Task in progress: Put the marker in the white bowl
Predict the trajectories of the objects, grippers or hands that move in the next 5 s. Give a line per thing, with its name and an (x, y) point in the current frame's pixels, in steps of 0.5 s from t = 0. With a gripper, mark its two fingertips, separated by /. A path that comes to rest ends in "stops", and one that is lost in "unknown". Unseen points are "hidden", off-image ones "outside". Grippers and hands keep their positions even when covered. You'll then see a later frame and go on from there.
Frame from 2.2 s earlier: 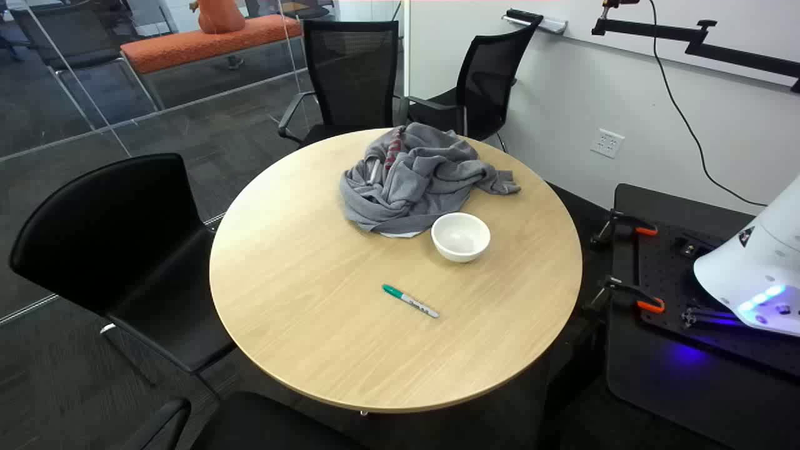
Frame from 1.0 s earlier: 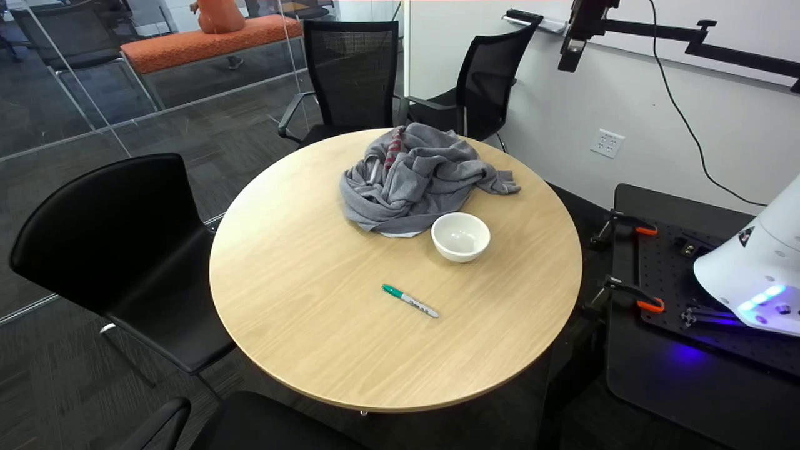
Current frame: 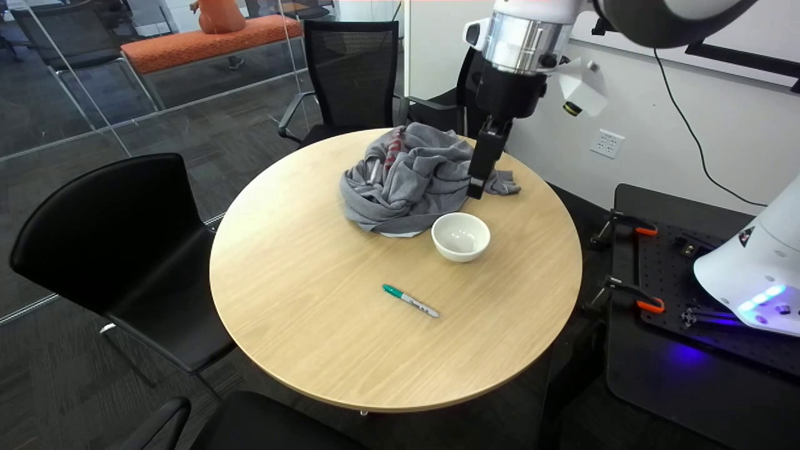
gripper: (485, 168)/(473, 194) (452, 201)/(435, 228) (442, 232)/(424, 262) (439, 257)/(421, 287) (437, 260)/(418, 289) (436, 262)/(418, 292) (427, 270)/(408, 300) (421, 277)/(401, 306) (418, 274)/(397, 303) (412, 274)/(392, 302) (404, 285)/(394, 299)

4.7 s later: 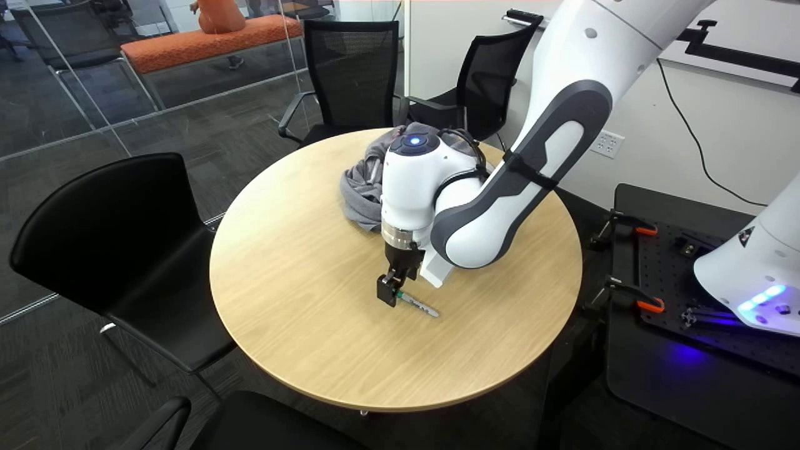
marker with green cap: (411, 301) (411, 301) (412, 301) (406, 293) (408, 270) (414, 243) (416, 228) (421, 215) (434, 211) (441, 209) (444, 208)
gripper: (410, 277)/(391, 302) (401, 287)/(395, 296) (400, 291)/(396, 295) (397, 283)/(393, 287) (399, 256)/(394, 259) (408, 227)/(403, 230) (411, 205)/(405, 206) (423, 197)/(417, 198) (436, 193)/(429, 193) (444, 191)/(438, 191) (449, 188)/(443, 187)

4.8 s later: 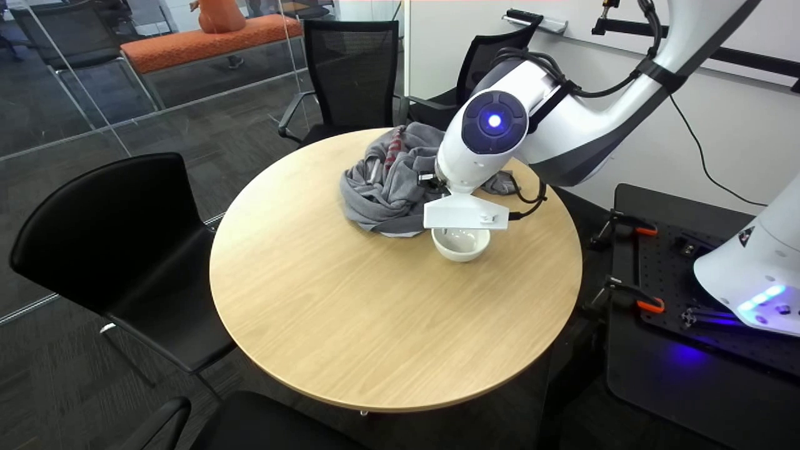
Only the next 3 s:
marker with green cap: (442, 207) (446, 209) (449, 213) (453, 222) stops
gripper: (447, 190)/(441, 190) (452, 185)/(446, 184) (459, 191)/(453, 191) (467, 203)/(454, 203) (477, 202)/(443, 204) (478, 195)/(439, 196) (484, 192)/(443, 191)

